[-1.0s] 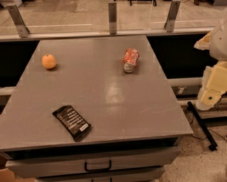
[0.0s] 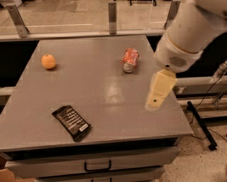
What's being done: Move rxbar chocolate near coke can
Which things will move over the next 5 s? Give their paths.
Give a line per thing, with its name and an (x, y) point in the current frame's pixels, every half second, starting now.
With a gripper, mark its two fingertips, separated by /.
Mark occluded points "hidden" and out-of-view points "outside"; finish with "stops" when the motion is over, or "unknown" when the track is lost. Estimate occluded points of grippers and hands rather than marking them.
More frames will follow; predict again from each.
black rxbar chocolate bar: (72, 123) (72, 123) (72, 123) (72, 123) (72, 123) (72, 122) (73, 122) (75, 122) (86, 107) (103, 90) (106, 90)
robot gripper with yellow fingers: (150, 109)/(155, 55) (116, 112)/(125, 60) (95, 119)/(106, 68) (75, 129)/(88, 78) (63, 135)/(79, 88) (59, 135)/(76, 95) (64, 132)/(76, 104) (68, 128)/(76, 113) (80, 113)/(87, 102) (97, 95)/(104, 85) (101, 95)/(108, 84)

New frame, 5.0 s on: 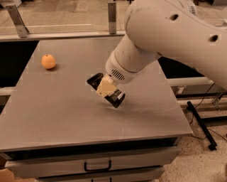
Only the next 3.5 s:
black rxbar chocolate bar: (106, 90) (128, 85) (141, 81) (149, 79) (152, 76) (151, 75) stops
robot gripper with yellow fingers: (101, 95)/(108, 84) (123, 90)/(130, 79) (136, 86)/(143, 76) (144, 83)/(151, 73) (148, 81)/(154, 71) (146, 79)/(152, 69) (145, 83)/(158, 61) (145, 86)/(164, 53)

